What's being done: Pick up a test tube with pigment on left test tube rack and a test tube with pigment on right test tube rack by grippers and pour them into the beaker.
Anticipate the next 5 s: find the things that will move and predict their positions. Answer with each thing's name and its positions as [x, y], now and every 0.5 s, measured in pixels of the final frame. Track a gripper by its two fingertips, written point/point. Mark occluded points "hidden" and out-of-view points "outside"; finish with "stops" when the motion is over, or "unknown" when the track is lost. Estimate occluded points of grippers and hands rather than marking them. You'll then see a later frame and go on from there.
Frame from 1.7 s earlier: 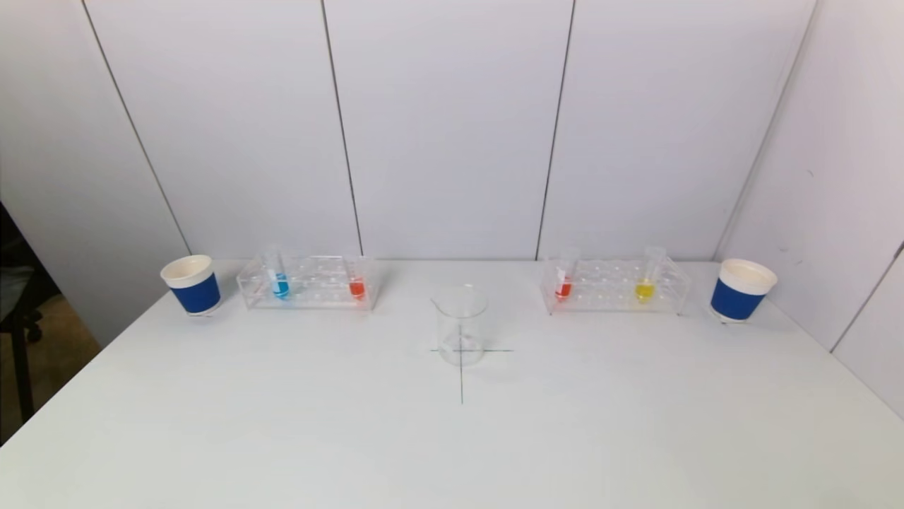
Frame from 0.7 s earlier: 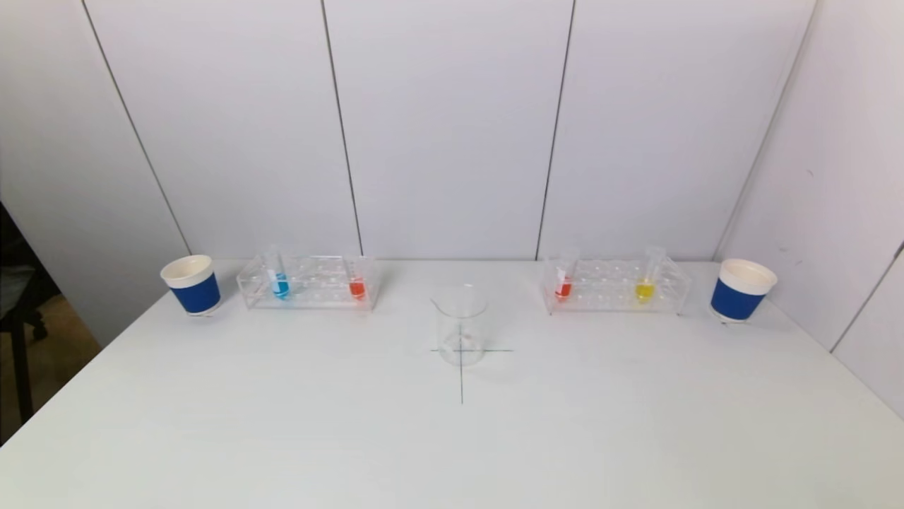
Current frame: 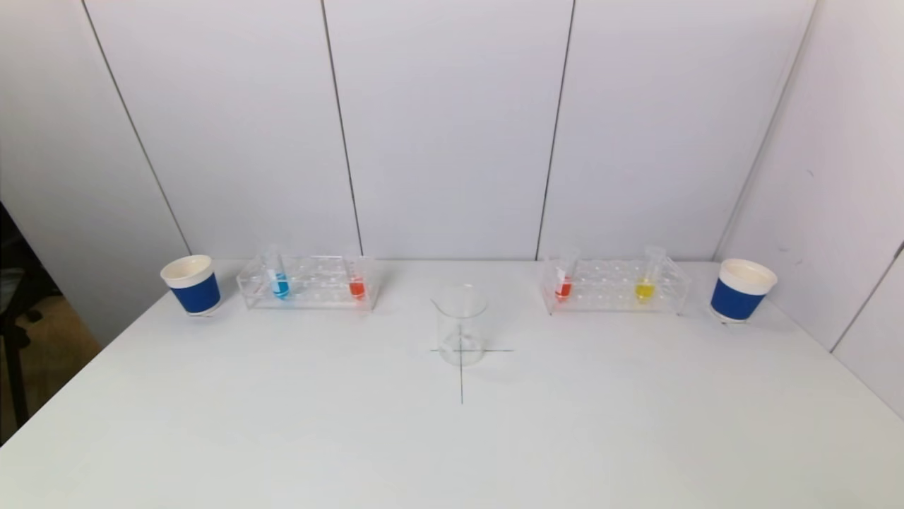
robot's right gripper: outside outside outside outside [777, 224]/[854, 214] [668, 227]/[733, 220] [624, 248]/[682, 241] [603, 267]/[656, 258] [579, 271]/[630, 260] [569, 269]/[619, 259] [559, 271]/[608, 260]

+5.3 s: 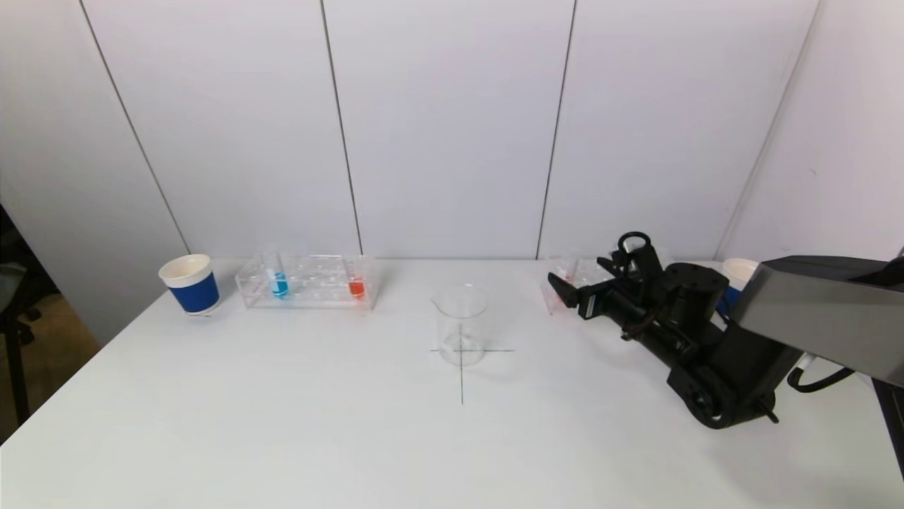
robot's right gripper: [557, 270]/[605, 258] [554, 255]/[602, 246] [550, 254]/[598, 245] [548, 257]/[595, 248] [549, 254]/[597, 246] [551, 253]/[600, 244] [546, 254]/[594, 245] stops

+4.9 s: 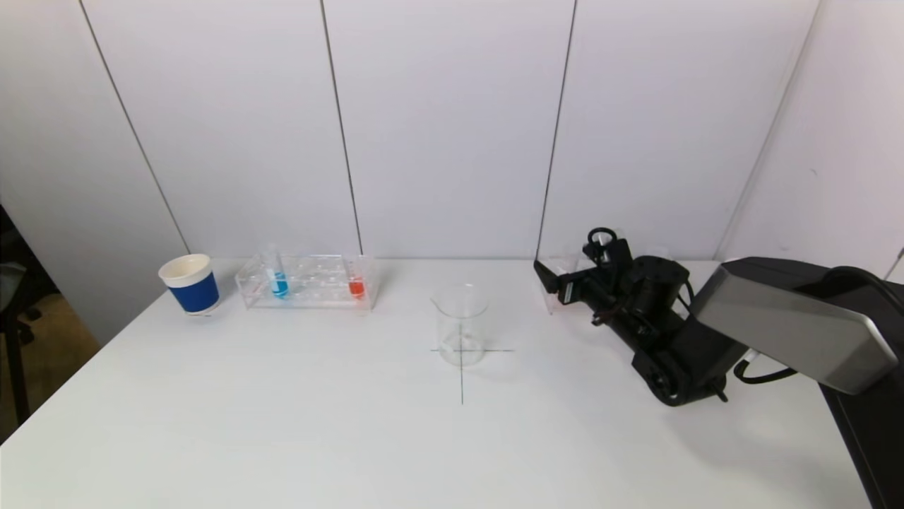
test tube with red pigment: [566, 276] [566, 276] [566, 276] [566, 276] [567, 275] [568, 274] [568, 272] [571, 260] [576, 245] [580, 227] [578, 209]
robot's right gripper: [542, 257]/[590, 248] [542, 257]/[589, 248] [543, 257]/[591, 248] [544, 257]/[592, 248] [557, 253]/[579, 249] [562, 252]/[574, 250] [562, 250]/[575, 248] [567, 237]/[580, 235] [570, 222]/[584, 219] [574, 206]/[588, 203] [571, 186]/[586, 181]

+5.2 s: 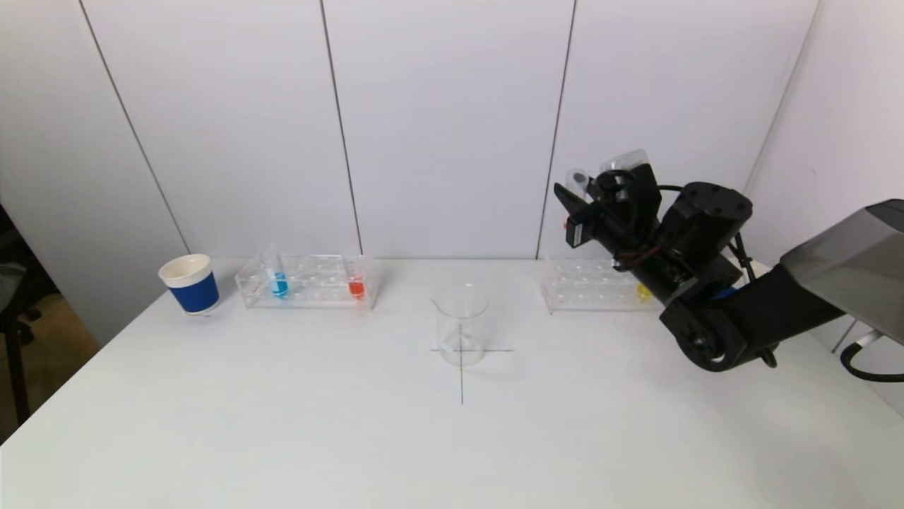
test tube with red pigment: [576, 202] [565, 195] [554, 188] [533, 192] [523, 206] [515, 219] [510, 226] [508, 230] [508, 236] [508, 242] [504, 246]
robot's right gripper: [566, 180]/[581, 174] [558, 166]/[574, 157] [542, 166]/[558, 154] [515, 176]/[529, 161] [502, 192]/[515, 177] [491, 208]/[501, 192] [487, 216]/[497, 200] [486, 221]/[495, 205] [489, 226]/[497, 210] [489, 237]/[495, 221] [487, 240]/[493, 225]

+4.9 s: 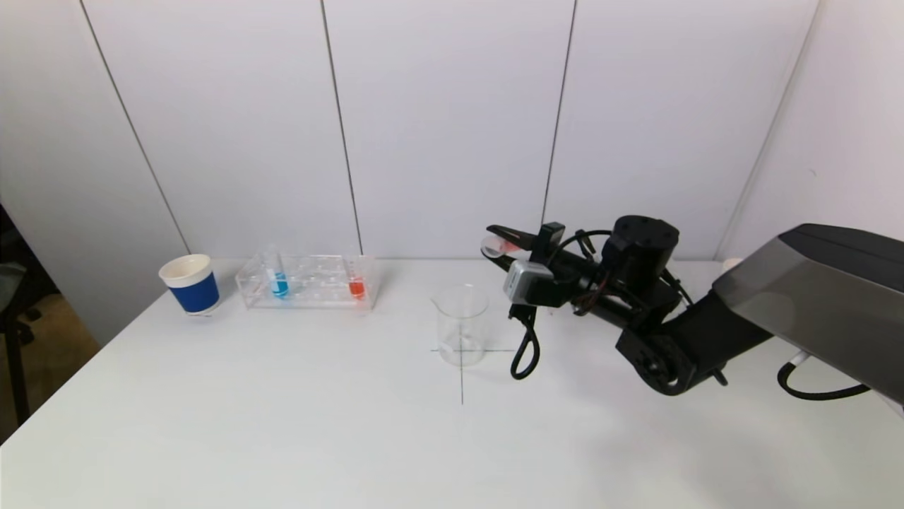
test tube with red pigment: [506, 245] [499, 249] [494, 249] [493, 251] [491, 254] stops
robot's right gripper: [488, 240]/[494, 224] [480, 244]/[486, 229] [475, 247]/[480, 231] [474, 250]/[479, 234] [477, 250]/[481, 234] [475, 253]/[478, 238] stops

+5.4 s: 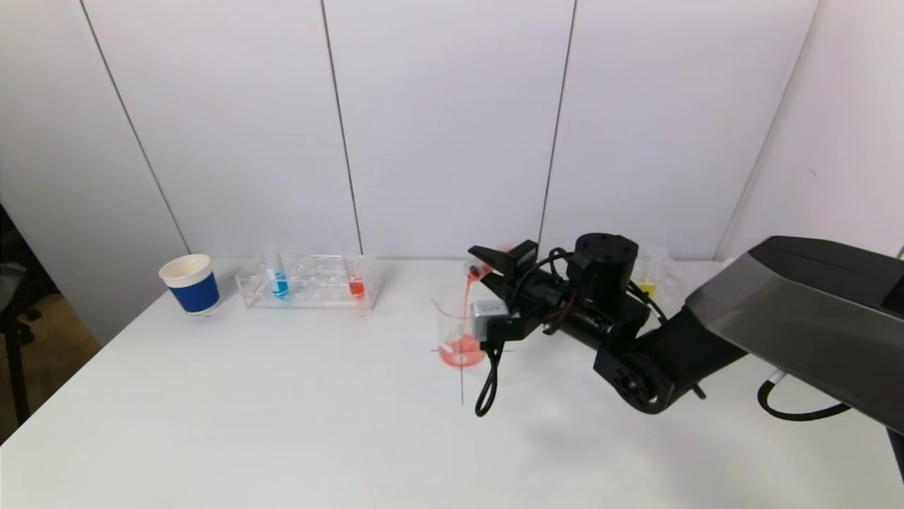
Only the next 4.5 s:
test tube with red pigment: [489, 260] [489, 263] [489, 265] [489, 266] [490, 265] [491, 265] [489, 261] [486, 252] [495, 240] [517, 222]
robot's right gripper: [475, 260]/[476, 246] [476, 263]/[476, 250] [476, 266]/[475, 252] [478, 267]/[477, 254] [480, 266]/[478, 253] [480, 265]/[477, 252] [479, 262]/[477, 249] [469, 252]/[472, 237] [475, 235]/[483, 220] [504, 205]/[517, 192]

